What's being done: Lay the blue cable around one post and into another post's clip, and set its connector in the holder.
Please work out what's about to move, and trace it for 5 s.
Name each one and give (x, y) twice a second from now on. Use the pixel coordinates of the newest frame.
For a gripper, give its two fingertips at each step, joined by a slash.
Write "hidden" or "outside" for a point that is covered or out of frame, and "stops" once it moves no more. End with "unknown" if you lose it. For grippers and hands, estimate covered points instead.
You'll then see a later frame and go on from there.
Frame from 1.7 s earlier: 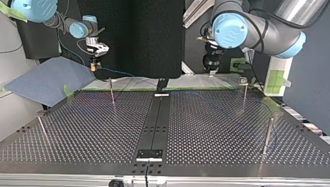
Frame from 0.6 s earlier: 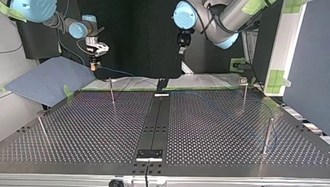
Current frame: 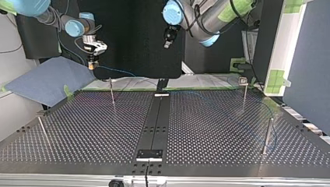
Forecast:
right gripper: (167, 48)/(165, 47) (165, 56)/(164, 55) (164, 65)/(162, 63) (161, 72)/(159, 70) (155, 76)/(153, 74) (152, 77)/(150, 74) (152, 76)/(151, 74) (152, 78)/(151, 76) (150, 79)/(150, 77) (150, 82)/(150, 79) (151, 85)/(150, 82)

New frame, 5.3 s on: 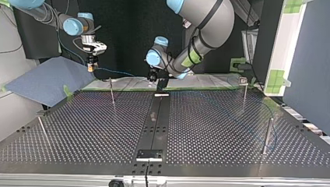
blue cable with connector: (208, 99) (208, 99) (208, 99) (206, 99) (200, 104) stops
left gripper: (91, 71)/(93, 70) (91, 71)/(93, 70) (91, 71)/(93, 70) (86, 71)/(88, 69) (81, 72)/(84, 71) (79, 75)/(81, 74) (75, 76)/(77, 74) (74, 78)/(76, 76) stops
right gripper: (150, 87)/(150, 84) (150, 87)/(150, 85) (150, 86)/(150, 85) (146, 82)/(146, 81) (131, 72)/(130, 71) (132, 73)/(131, 72) (132, 77)/(132, 76) (132, 79)/(132, 78) (133, 80)/(133, 78) stops

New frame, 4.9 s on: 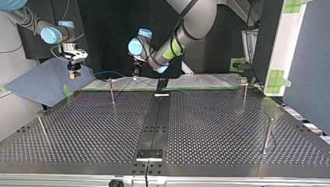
right gripper: (135, 80)/(135, 79) (135, 81)/(135, 80) (134, 83)/(134, 82) (135, 84)/(134, 83) (135, 84)/(134, 83) (135, 85)/(134, 84) (135, 86)/(134, 85) (130, 86)/(130, 85) (126, 83)/(126, 82) (125, 80)/(124, 78) (124, 79)/(122, 77)

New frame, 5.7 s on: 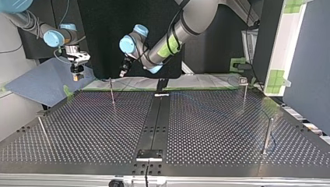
left gripper: (76, 81)/(78, 79) (77, 81)/(79, 79) (77, 81)/(79, 79) (77, 81)/(80, 79) (79, 81)/(81, 79) (80, 81)/(83, 79) (82, 81)/(84, 79) (82, 81)/(85, 79) (82, 81)/(85, 79) (80, 82)/(83, 81) (74, 86)/(77, 85)
right gripper: (122, 77)/(120, 75) (124, 77)/(122, 76) (128, 80)/(126, 78) (136, 88)/(135, 85) (144, 95)/(142, 90) (146, 92)/(143, 87) (152, 88)/(149, 83) (158, 81)/(155, 76) (163, 71)/(159, 67) (171, 60)/(167, 57) (178, 49)/(174, 46)

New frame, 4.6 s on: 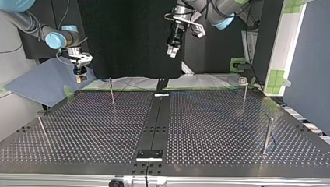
blue cable with connector: (203, 104) (200, 106) (197, 109) (193, 111) (190, 110) stops
left gripper: (79, 83)/(82, 81) (73, 87)/(76, 86) (70, 94)/(73, 92) (65, 100)/(67, 98) (48, 105)/(51, 103) (43, 105)/(46, 102) (43, 107)/(46, 105) (42, 109)/(45, 107) (39, 110)/(42, 108) (40, 112)/(43, 110) (41, 114)/(44, 111)
right gripper: (173, 57)/(169, 54) (179, 46)/(175, 43) (185, 36)/(181, 33) (191, 26)/(187, 24) (192, 26)/(188, 24) (193, 26)/(189, 24) (194, 25)/(190, 23) (194, 25)/(191, 23) stops

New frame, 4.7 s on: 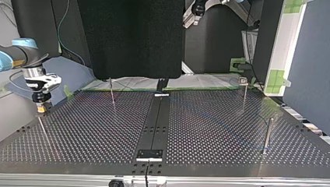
left gripper: (42, 113)/(45, 111) (40, 114)/(43, 112) (38, 115)/(42, 113) (38, 115)/(41, 113) (39, 115)/(42, 113) (38, 115)/(41, 113) (38, 116)/(41, 114) (36, 117)/(42, 113) stops

